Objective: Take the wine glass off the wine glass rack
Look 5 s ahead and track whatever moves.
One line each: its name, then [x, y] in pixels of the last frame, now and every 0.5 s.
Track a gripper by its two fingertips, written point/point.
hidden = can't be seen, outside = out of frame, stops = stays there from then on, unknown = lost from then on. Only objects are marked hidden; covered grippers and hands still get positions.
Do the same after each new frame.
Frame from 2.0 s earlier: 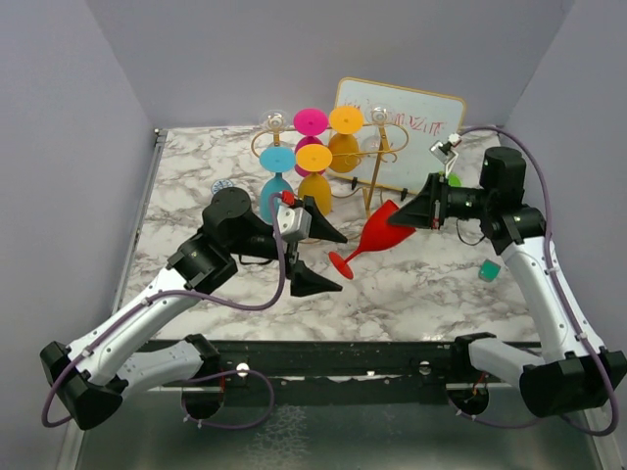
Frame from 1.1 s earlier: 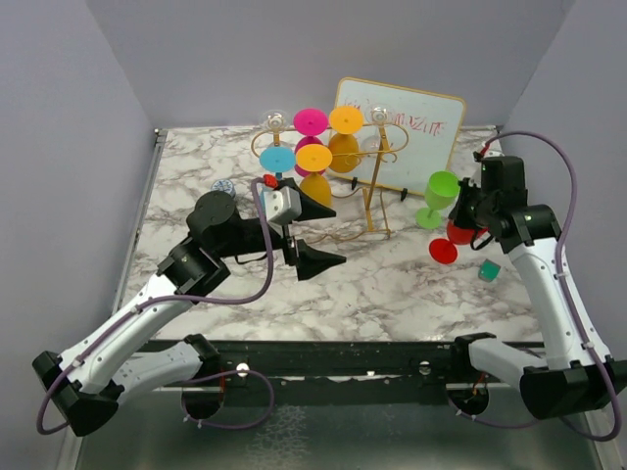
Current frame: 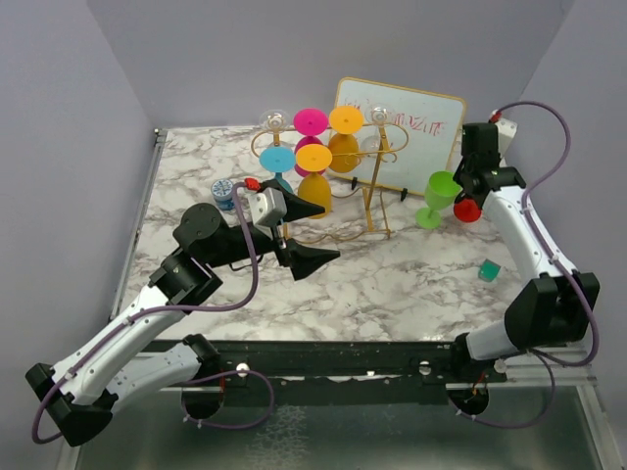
robot's left gripper: [327, 211]/[341, 252] [324, 215]/[338, 255] [321, 215]/[335, 255] [322, 216]/[336, 256] [320, 216]/[336, 254] [295, 194]/[323, 225] [276, 186]/[309, 210] [263, 187]/[300, 205] [249, 185]/[287, 198] [261, 185]/[298, 202] [273, 189]/[307, 208]
robot's right gripper: [473, 176]/[473, 176] [480, 178]/[480, 178] [468, 180]/[469, 180] [464, 180]/[473, 183] [466, 166]/[481, 173] [450, 145]/[467, 154] [399, 165]/[411, 168] [349, 180]/[361, 179] [342, 171]/[352, 174] [330, 163]/[340, 168] [323, 159]/[333, 164]

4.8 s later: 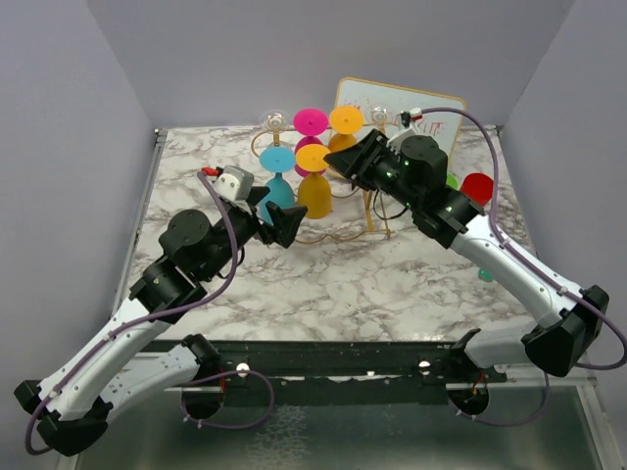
orange wine glass: [315, 186] [315, 186] [314, 185] [311, 186] [320, 179] [326, 179] [325, 184] [324, 187] [326, 196] [339, 216] [354, 224]
robot's left gripper: [272, 189]/[307, 207] [272, 190]/[307, 208] [270, 190]/[304, 208] [268, 190]/[303, 208] [269, 194]/[303, 212] [268, 190]/[304, 205] [265, 184]/[302, 199] [268, 184]/[304, 199] [269, 184]/[305, 199] [290, 188]/[322, 210] [333, 217]/[351, 245]
robot's right gripper: [327, 157]/[336, 163] [323, 156]/[330, 161] [322, 154]/[328, 158] [320, 152]/[327, 157] [323, 153]/[324, 153] [329, 156]/[329, 156] [328, 163]/[329, 163] [326, 167]/[326, 167] [330, 170]/[330, 170] [337, 205]/[338, 205] [365, 216]/[365, 216]

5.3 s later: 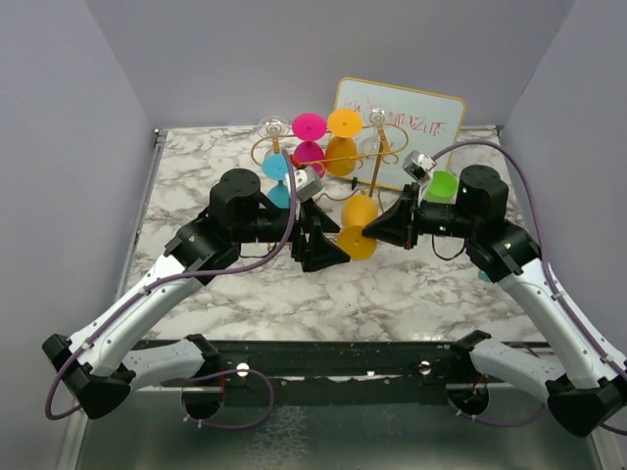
orange wine glass: [359, 220] [357, 226] [355, 230] [354, 233] [352, 233] [351, 232] [353, 234] [360, 239] [368, 245] [374, 249] [376, 252]
robot's left gripper: [342, 231]/[351, 258] [348, 240]/[353, 255] [353, 245]/[356, 254] [352, 246]/[352, 246] [352, 242]/[355, 252] [354, 247]/[354, 247] [339, 270]/[339, 270] [334, 283]/[334, 283] [344, 282]/[344, 282] [343, 286]/[343, 286] [340, 291]/[340, 291]
robot's right gripper: [364, 229]/[364, 229] [366, 238]/[366, 238] [365, 241]/[365, 240] [364, 243]/[364, 243] [363, 242]/[363, 242] [362, 246]/[362, 235] [380, 210]/[385, 201] [388, 218]/[385, 210] [394, 226]/[388, 218] [396, 228]/[393, 223] [398, 230]/[396, 229]

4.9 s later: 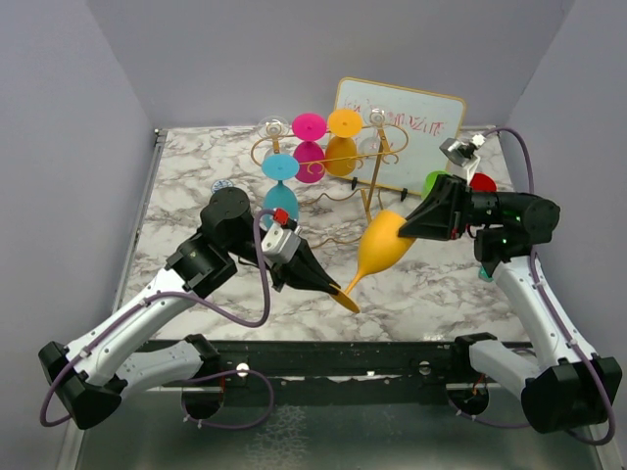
orange wine glass: [376, 252] [377, 252] [375, 224] [392, 221] [431, 226] [451, 228] [444, 224] [441, 223] stops
robot's left gripper: [340, 290]/[340, 290] [340, 284]/[338, 291] [343, 255]/[336, 297] [336, 233]/[339, 277] [329, 223]/[341, 262] [317, 210]/[339, 242] [304, 207]/[328, 239] stops
robot's right gripper: [398, 230]/[396, 228] [398, 231]/[396, 229] [393, 212]/[393, 211] [400, 211]/[400, 211] [430, 212]/[431, 212] [448, 212]/[448, 212] [437, 209]/[438, 209] [433, 209]/[434, 209] [429, 213]/[432, 213] [428, 209]/[429, 209] [422, 199]/[438, 200]

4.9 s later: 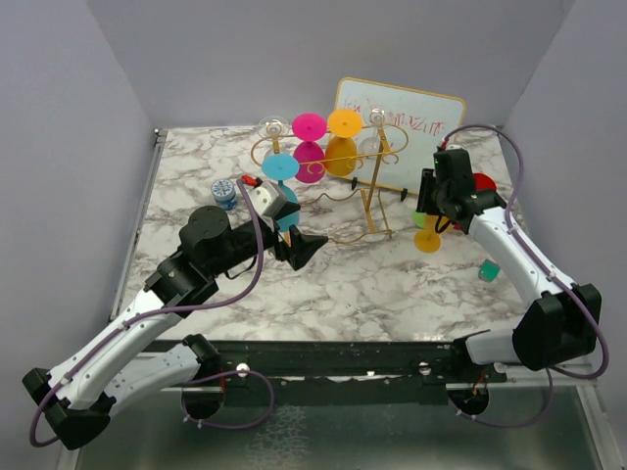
blue wine glass: [281, 198] [281, 198] [281, 198] [281, 198] [281, 198] [281, 198] [281, 197] [281, 197] [275, 195] [275, 190] [272, 180]
robot's left gripper: [303, 208]/[328, 237] [295, 201]/[323, 229] [273, 177]/[308, 200] [253, 179]/[284, 184] [251, 171]/[273, 170] [260, 169]/[276, 168] [267, 170]/[281, 170] [270, 172]/[280, 172] [271, 169]/[277, 169] [273, 168]/[277, 168] [276, 168]/[278, 168]
robot's right gripper: [422, 203]/[436, 204] [425, 188]/[442, 190] [393, 197]/[406, 198] [394, 198]/[407, 199] [394, 203]/[408, 204] [395, 205]/[409, 207] stops

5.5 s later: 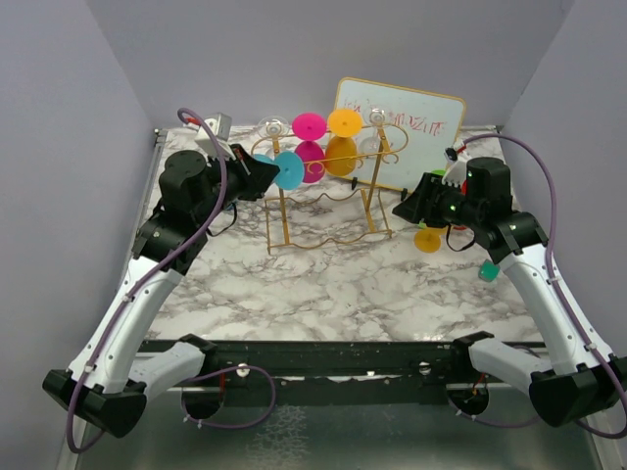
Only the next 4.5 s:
blue wine glass: [268, 169] [268, 174] [272, 185] [293, 203] [321, 216] [333, 223] [339, 226] [340, 224] [352, 242] [361, 254]
robot's left gripper: [278, 167]/[278, 167] [279, 172]/[279, 172] [282, 182]/[282, 182] [296, 204]/[296, 204] [323, 214]/[323, 214] [336, 219]/[336, 219] [338, 223]/[340, 225] [341, 230]/[341, 230] [337, 257]/[337, 257] [339, 282]/[339, 282]
robot's right gripper: [395, 209]/[410, 211] [394, 210]/[408, 212] [379, 208]/[388, 206] [371, 214]/[375, 212] [356, 225]/[356, 220] [352, 225]/[352, 225] [353, 226]/[353, 226] [354, 232]/[354, 227] [368, 213]/[375, 209] [382, 212]/[384, 210]

